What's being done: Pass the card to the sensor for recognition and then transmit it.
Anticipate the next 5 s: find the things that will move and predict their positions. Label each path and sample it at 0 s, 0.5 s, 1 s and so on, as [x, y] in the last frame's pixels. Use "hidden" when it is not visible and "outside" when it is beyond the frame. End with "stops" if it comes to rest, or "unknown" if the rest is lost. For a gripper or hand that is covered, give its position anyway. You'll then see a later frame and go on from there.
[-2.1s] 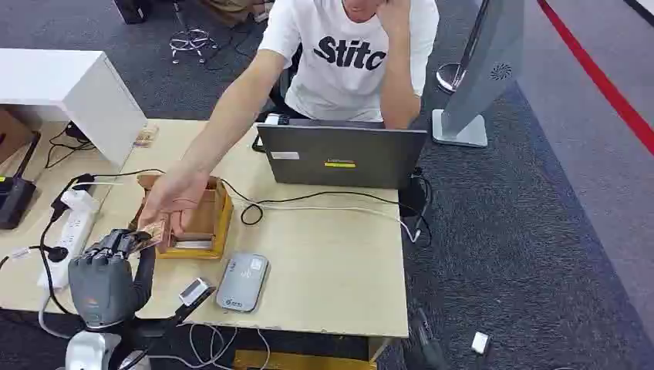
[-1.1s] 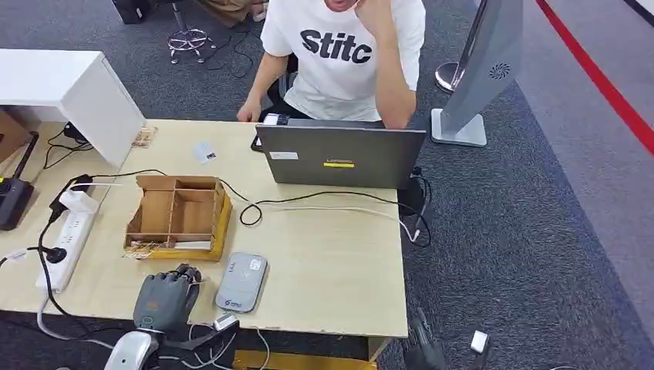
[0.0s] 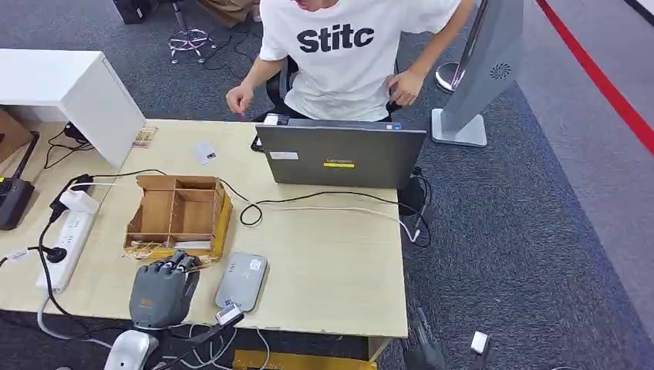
tan printed card: [196, 262] [205, 269] [191, 256] [176, 243] [148, 227] [138, 220] [218, 140] [229, 132] [228, 141] [186, 216] [177, 249]
left robot hand: [195, 267] [203, 275] [189, 263] [174, 251] [143, 236] [134, 230] [154, 262] [125, 275] [105, 281] [125, 266] [140, 265]

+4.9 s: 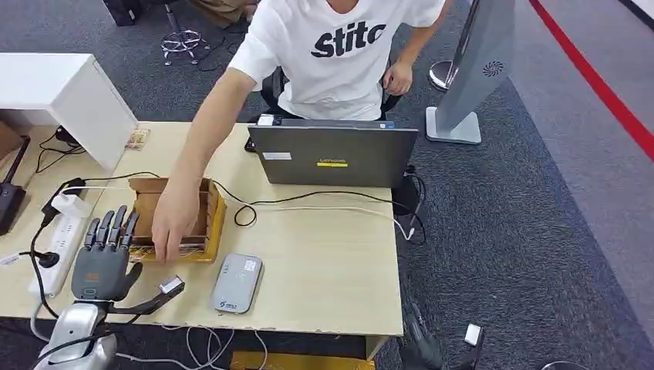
tan printed card: [138, 251] [138, 251] [138, 251] [140, 249] hidden hidden [133, 162] [146, 146] [194, 137] [162, 197] [138, 246]
left robot hand: [139, 265] [143, 267] [145, 265] [148, 248] [143, 225] [137, 203] [136, 170] [139, 174] [149, 196] hidden hidden

